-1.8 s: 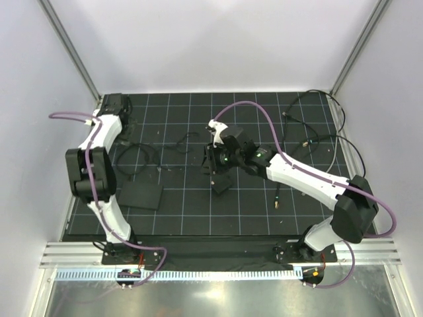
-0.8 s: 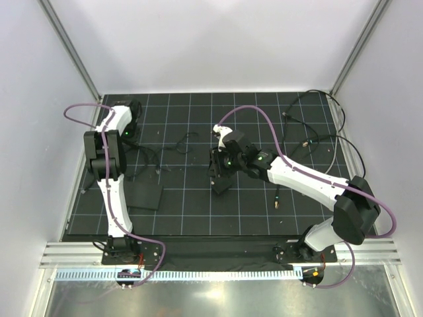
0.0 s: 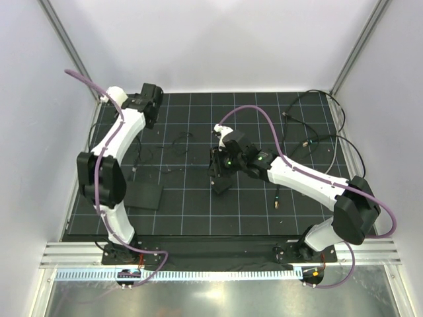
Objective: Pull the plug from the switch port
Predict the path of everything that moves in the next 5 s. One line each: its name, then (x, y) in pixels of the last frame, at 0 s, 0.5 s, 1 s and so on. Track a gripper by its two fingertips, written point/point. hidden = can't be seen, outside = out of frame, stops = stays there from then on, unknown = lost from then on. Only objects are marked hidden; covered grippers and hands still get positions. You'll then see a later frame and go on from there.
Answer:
black ethernet cable: (120, 141) (118, 132) (122, 134) (138, 132) (158, 107) (185, 97) (190, 122) (212, 132) (295, 123) (297, 141) (300, 152)
left gripper: (143, 127)/(149, 127) (141, 131)/(146, 131) (137, 134)/(141, 134) (134, 115)/(139, 116) (155, 84)/(158, 86) (175, 74)/(177, 76) (180, 94)/(181, 97) (170, 100)/(183, 104) (146, 126)/(161, 136) (129, 156)/(142, 159) (117, 183)/(131, 174)
right gripper: (209, 173)/(215, 178) (209, 173)/(216, 178) (210, 174)/(217, 179) (212, 174)/(219, 179) (212, 173)/(220, 179) (207, 163)/(216, 168) (189, 145)/(199, 151) (207, 126)/(212, 130) (283, 118)/(288, 121) (248, 125)/(256, 126) (193, 142)/(204, 143)

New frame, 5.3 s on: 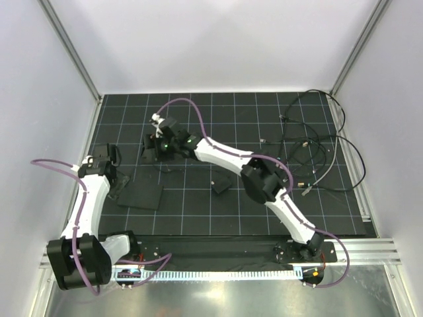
left gripper: (114, 197)/(130, 177) (111, 201)/(124, 181) (111, 202)/(123, 184) (111, 203)/(122, 186) (115, 207)/(125, 190) (117, 207)/(126, 192) (118, 204)/(126, 187) (118, 196)/(126, 179) (118, 193)/(124, 176) (119, 189)/(124, 171) (119, 187)/(124, 169)
right gripper: (142, 160)/(155, 163) (134, 170)/(148, 171) (129, 180)/(145, 177) (128, 182)/(144, 178) (126, 182)/(142, 178) (125, 182)/(140, 179) (126, 181)/(137, 180) (127, 180)/(136, 180) (127, 179)/(135, 179) (127, 175)/(135, 176) (127, 171)/(134, 173)

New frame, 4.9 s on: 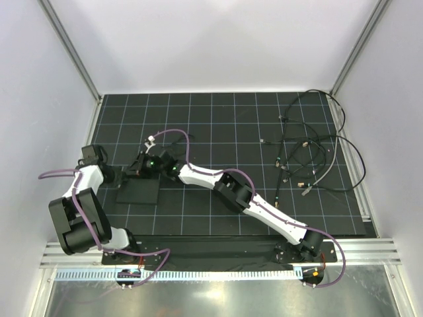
black network switch: (138, 191) (137, 188) (137, 188) (137, 188) (137, 188) (137, 188) (137, 188) (137, 188) (137, 188) (137, 187) (147, 177)
thin black power cord with plug: (176, 159) (176, 158) (181, 154) (191, 147) (201, 146) (212, 150) stops
left gripper: (119, 188)/(124, 170) (119, 184)/(124, 167) (119, 184)/(125, 169) (124, 186)/(131, 173) (145, 181)/(155, 171) (166, 173)/(176, 167) (156, 181)/(165, 172) (125, 203)/(132, 191) (125, 213)/(133, 199) (125, 204)/(133, 189) (123, 183)/(133, 169)
right gripper: (127, 172)/(134, 174) (128, 167)/(135, 170) (136, 156)/(141, 160) (154, 140)/(159, 143) (184, 143)/(190, 145) (212, 155)/(221, 158) (204, 145)/(219, 153) (168, 161)/(178, 162) (159, 169)/(167, 169) (157, 175)/(166, 172) (161, 181)/(170, 178)

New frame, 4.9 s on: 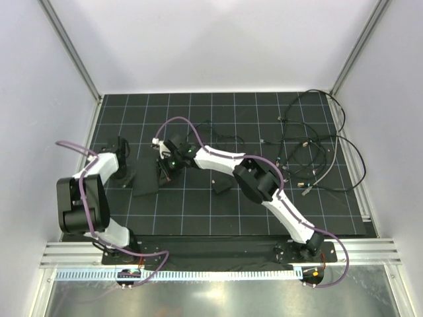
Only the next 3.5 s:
black network switch: (145, 177) (154, 174) (154, 174) (154, 174) (154, 174) (155, 171) stops
left gripper: (125, 187)/(135, 172) (112, 163)/(120, 156) (125, 201)/(132, 185) (135, 204)/(142, 183) (136, 201)/(143, 181) (134, 187)/(142, 171) (129, 172)/(141, 155) (142, 170)/(154, 160)
right gripper: (160, 184)/(169, 180) (168, 169)/(176, 170) (169, 156)/(182, 153) (164, 157)/(179, 152) (166, 160)/(181, 156) (170, 162)/(184, 158) (165, 174)/(181, 173) (197, 177)/(211, 176)

